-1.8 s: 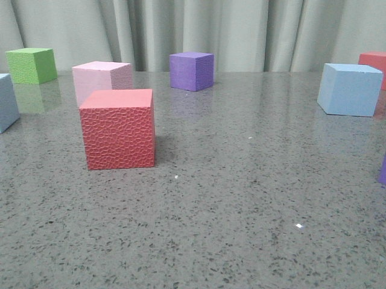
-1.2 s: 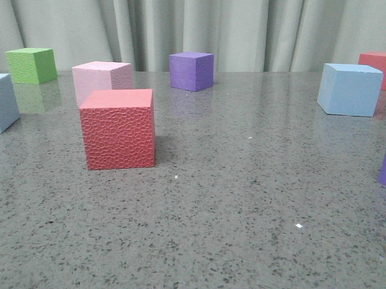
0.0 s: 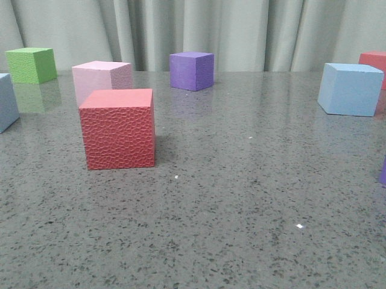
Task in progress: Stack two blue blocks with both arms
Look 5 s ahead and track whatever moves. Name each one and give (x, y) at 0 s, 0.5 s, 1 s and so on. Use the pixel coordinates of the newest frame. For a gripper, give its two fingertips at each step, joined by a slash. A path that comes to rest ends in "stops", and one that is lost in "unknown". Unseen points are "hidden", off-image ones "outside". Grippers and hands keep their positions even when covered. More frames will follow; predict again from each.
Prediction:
light blue block: (350, 89) (350, 89) (350, 89) (350, 89) (350, 89) (350, 89) (350, 89) (339, 76) (262, 48) (206, 90) (204, 91)
robot's right gripper: outside outside outside outside outside (339, 54)/(385, 59) (326, 80)/(367, 86) (325, 77)/(361, 83) (245, 34)/(279, 44) (189, 75)/(222, 85) (187, 78)/(222, 89)

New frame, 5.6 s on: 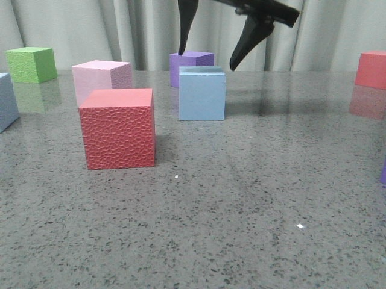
light blue block: (1, 103) (1, 103) (1, 103) (1, 103) (1, 103) (1, 103) (1, 103) (1, 103) (1, 103) (0, 102) (4, 74)
robot's right gripper: (187, 54)/(225, 67) (203, 11)/(245, 25) outside outside outside outside stops

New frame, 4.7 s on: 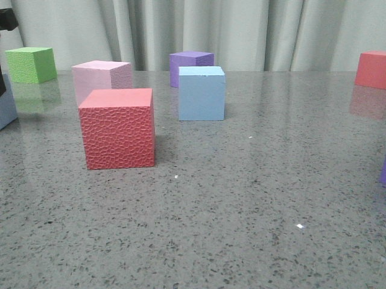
light blue block: (0, 102) (7, 56) (93, 7) (172, 17) (190, 32) (193, 38) (197, 44) (201, 49) stops
robot's left gripper: outside outside outside outside (170, 6)/outside (175, 17)/(205, 3) (176, 17)/outside (175, 2)/outside outside outside outside

